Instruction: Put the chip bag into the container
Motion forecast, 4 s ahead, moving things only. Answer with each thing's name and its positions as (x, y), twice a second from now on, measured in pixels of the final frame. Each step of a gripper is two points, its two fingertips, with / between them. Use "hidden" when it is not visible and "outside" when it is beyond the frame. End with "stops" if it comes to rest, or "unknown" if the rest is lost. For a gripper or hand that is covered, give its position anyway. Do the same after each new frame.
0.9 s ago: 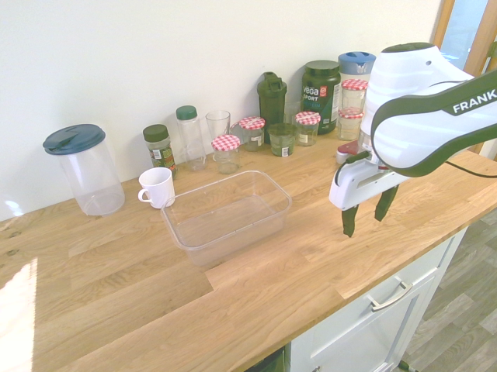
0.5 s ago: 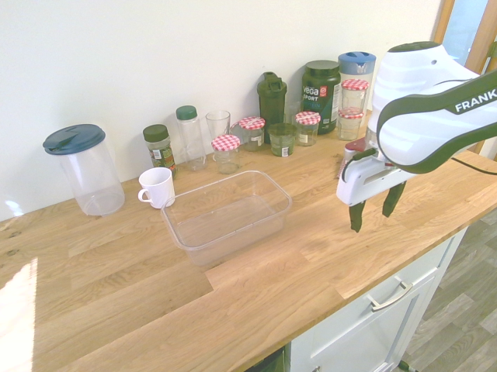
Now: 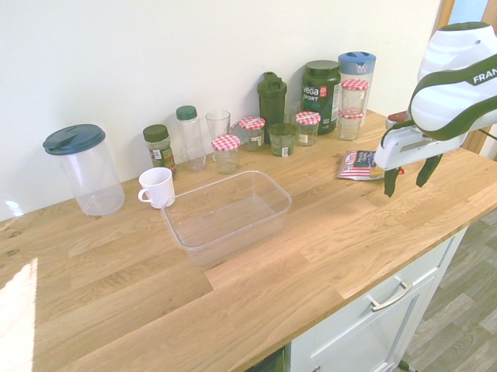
striped potato chip bag: (370, 165) (370, 165) (370, 165) (367, 164) (362, 159) (341, 137) (283, 167) (250, 192) (247, 203)
robot gripper: (389, 196)/(419, 186) (383, 173)/(411, 165) (376, 171)/(400, 164) (375, 174)/(391, 167) (372, 166)/(380, 161) (349, 143)/(356, 138) (288, 172)/(296, 166) (253, 196)/(261, 190) (249, 208)/(257, 203)

